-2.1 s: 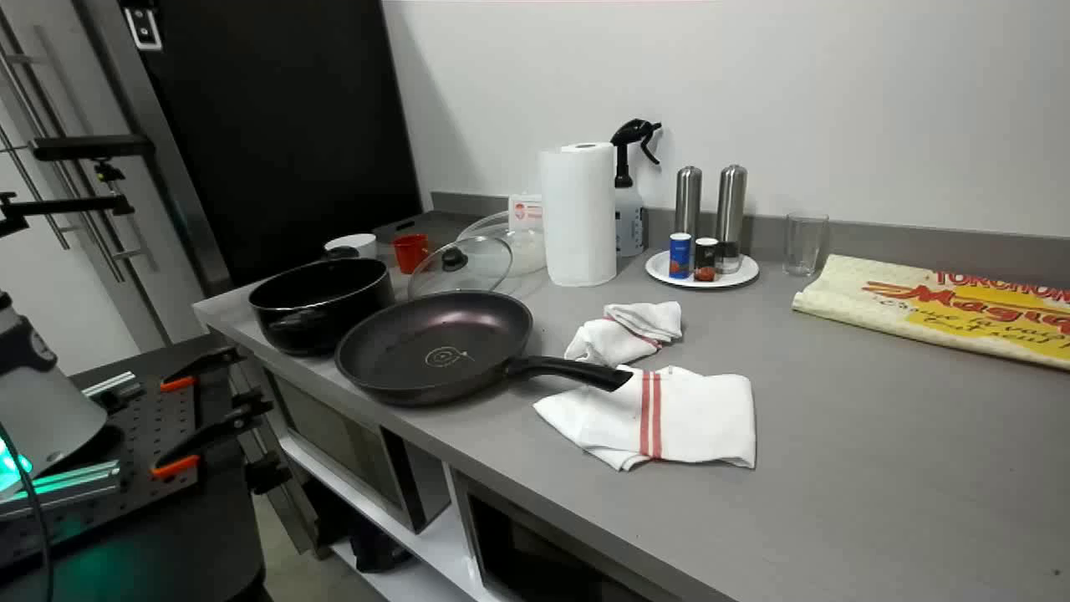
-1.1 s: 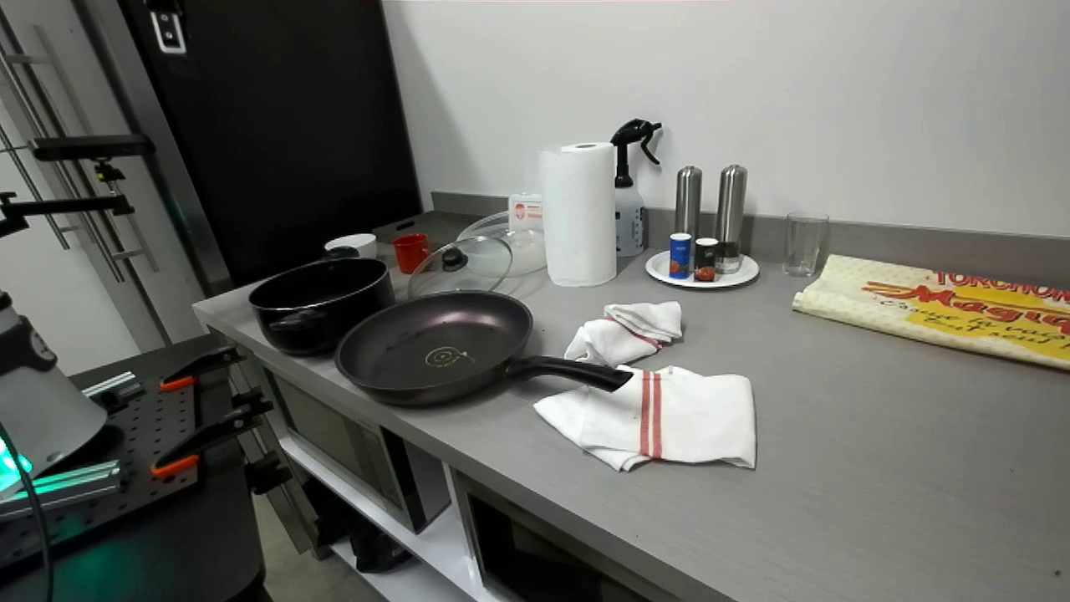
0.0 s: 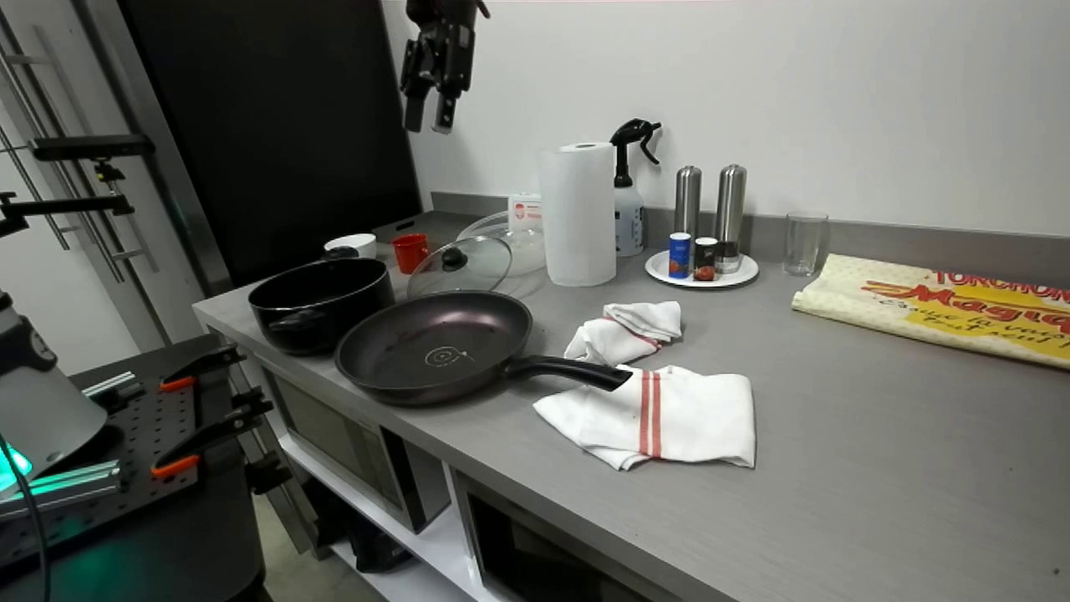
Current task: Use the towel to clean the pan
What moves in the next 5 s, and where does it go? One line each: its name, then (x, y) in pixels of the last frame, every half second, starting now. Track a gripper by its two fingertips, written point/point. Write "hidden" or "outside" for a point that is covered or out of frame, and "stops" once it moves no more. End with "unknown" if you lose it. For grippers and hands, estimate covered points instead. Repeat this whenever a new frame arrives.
crumpled white towel with red stripes: (624, 333) (624, 333) (624, 333) (624, 333) (624, 333) (624, 333) (624, 333) (624, 333) (624, 324) (639, 264) (628, 211)
gripper: (440, 132)/(413, 133) (529, 187)/(497, 182) (581, 237)/(547, 226) (609, 279)/(572, 265) (626, 298)/(589, 283) (624, 330)/(588, 313) (627, 343)/(595, 327) (618, 337)/(607, 330) (616, 327)/(611, 325) (634, 267)/(628, 265) (634, 186)/(628, 185)

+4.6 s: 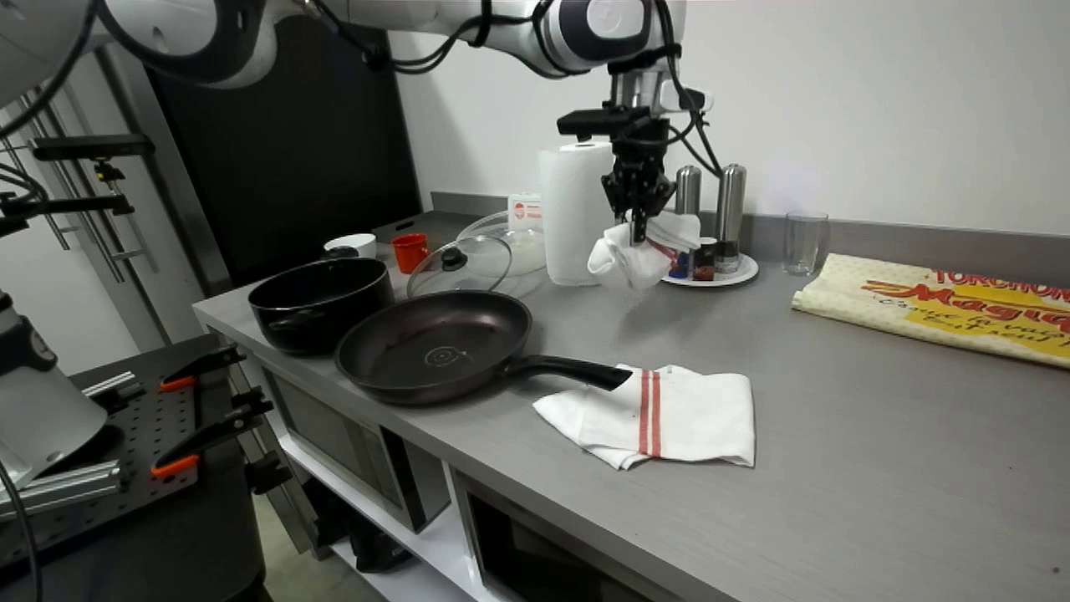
crumpled white towel with red stripes: (642, 251) (625, 201) (594, 188) (543, 220) (488, 263) (434, 307) (381, 351) (380, 365) (399, 368) (418, 369) (433, 367)
black frying pan: (451, 350) (451, 350) (451, 350) (451, 350) (447, 351) (440, 353) (432, 356) stops
gripper: (637, 248)/(631, 246) (629, 177)/(623, 177) (593, 173)/(587, 172) (542, 212)/(537, 211) (478, 259)/(474, 257) (393, 323)/(390, 321) (350, 370)/(348, 367) (369, 371)/(367, 368) (387, 372)/(385, 368) (411, 386)/(410, 382) (432, 388)/(431, 384)

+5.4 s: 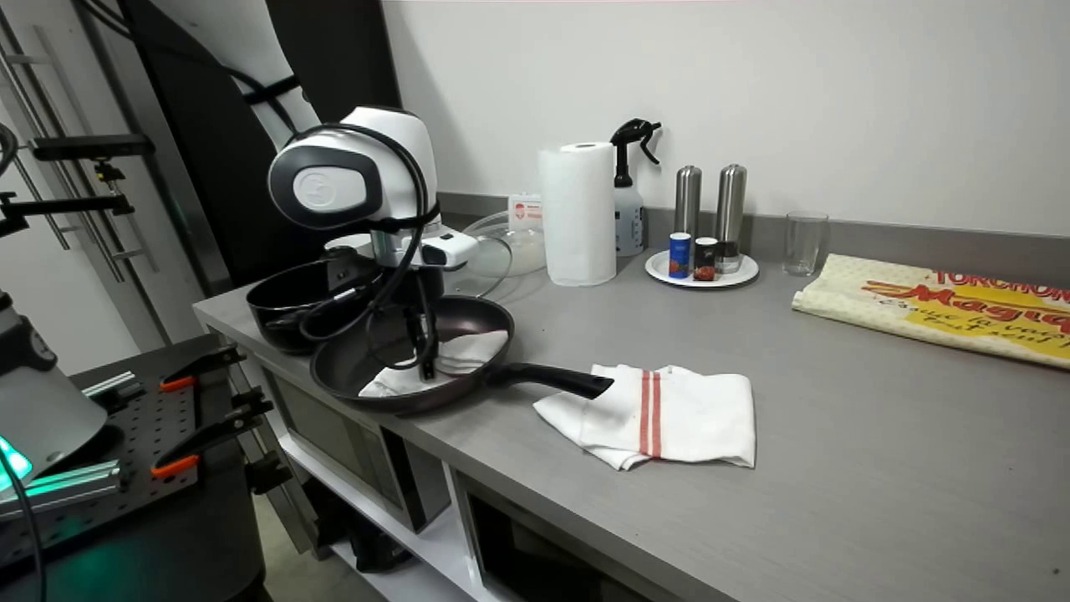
crumpled white towel with red stripes: (435, 365) (427, 355) (410, 344) (409, 346) (419, 357) (428, 367) (425, 362) (406, 348) (393, 341) stops
gripper: (432, 379)/(430, 376) (425, 365)/(422, 362) (408, 351)/(405, 349) (398, 346)/(394, 345) (410, 358)/(407, 355) (423, 382)/(421, 379) (422, 378)/(420, 375) (402, 353)/(399, 351) (385, 348)/(381, 346) (386, 350)/(382, 348) (394, 356)/(390, 354)

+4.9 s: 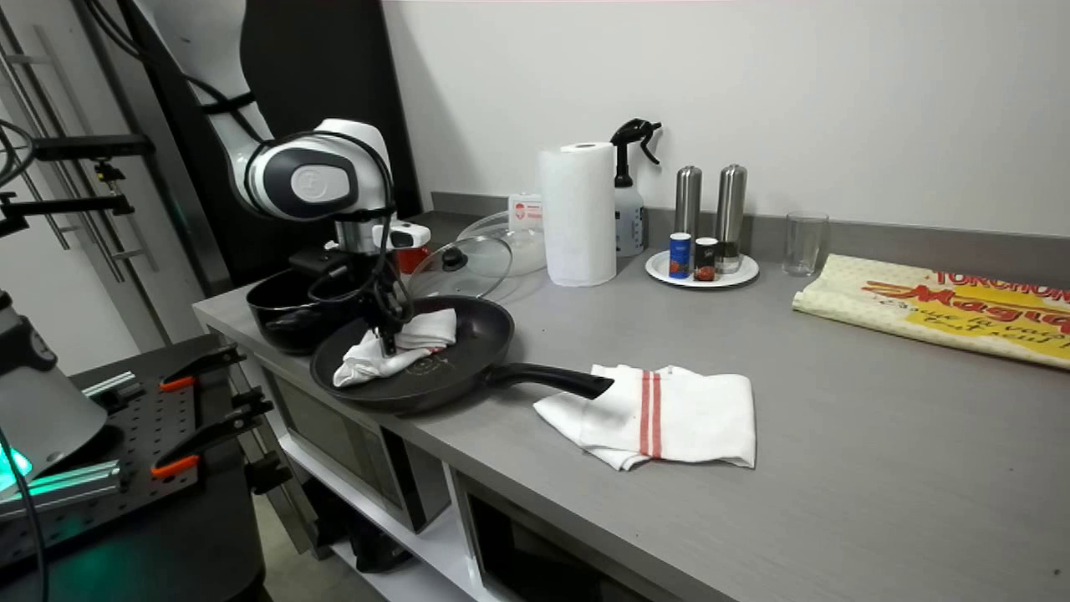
crumpled white towel with red stripes: (395, 346) (391, 346) (388, 346) (391, 349) (405, 356) (400, 350) (395, 344) (390, 338) (378, 344) (370, 349) (363, 352)
gripper: (392, 354)/(389, 353) (388, 355)/(385, 353) (381, 352)/(377, 351) (388, 359)/(384, 357) (402, 362)/(399, 360) (405, 353)/(402, 352) (398, 346)/(395, 344) (386, 346)/(382, 344) (373, 354)/(369, 351) (361, 358)/(357, 355) (351, 360)/(347, 357)

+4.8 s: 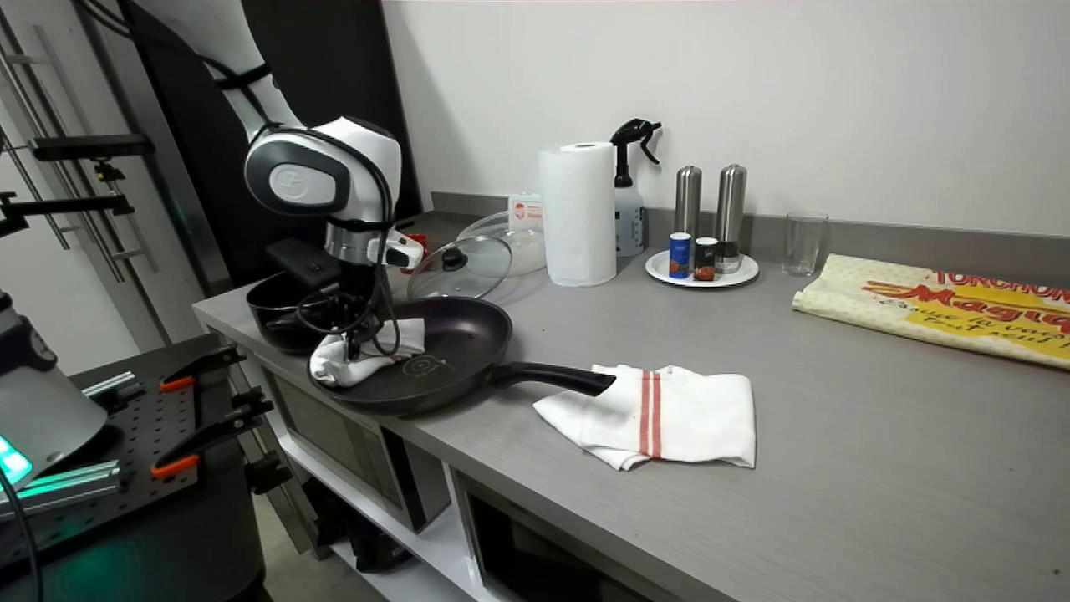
crumpled white towel with red stripes: (364, 351) (361, 354) (363, 350) (369, 344) (384, 338) (407, 330) (430, 322) (454, 312) (474, 279) (494, 250) (510, 234)
gripper: (354, 359)/(350, 356) (349, 361)/(345, 358) (354, 356)/(349, 352) (365, 348)/(361, 345) (378, 344)/(374, 341) (397, 337)/(392, 334) (423, 325)/(419, 323) (451, 317)/(447, 316) (466, 284)/(462, 283) (490, 241)/(486, 240) (497, 237)/(495, 234)

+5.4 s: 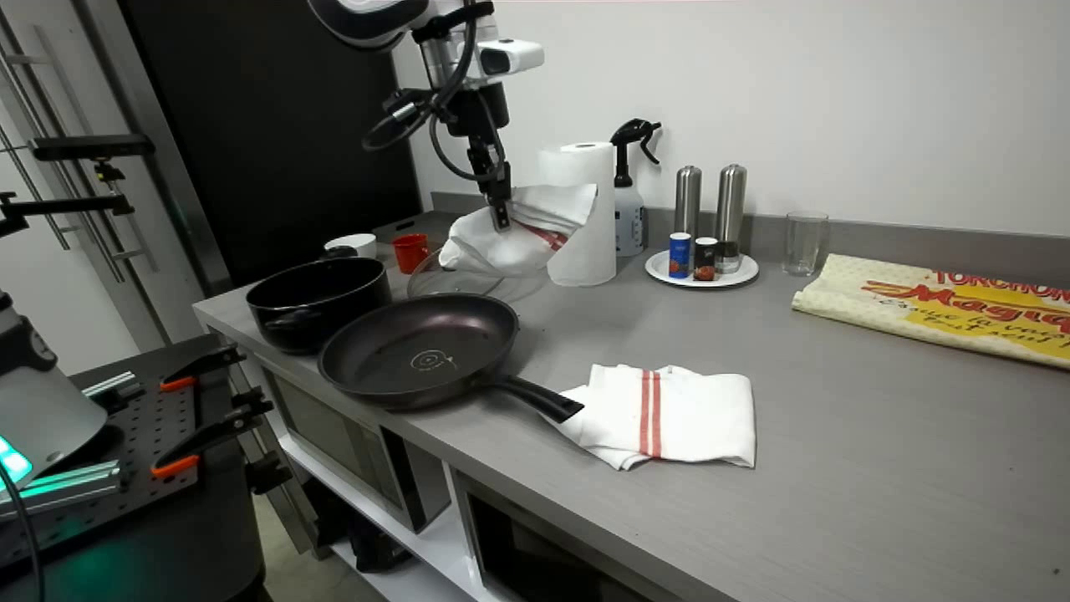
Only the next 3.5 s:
crumpled white towel with red stripes: (515, 232) (546, 258) (565, 287) (578, 318) (588, 341) stops
gripper: (506, 231)/(503, 228) (537, 254)/(535, 251) (567, 280)/(564, 277) (576, 315)/(573, 312) (579, 346)/(576, 342) (595, 342)/(579, 327) (609, 315)/(584, 295) (590, 253)/(565, 239)

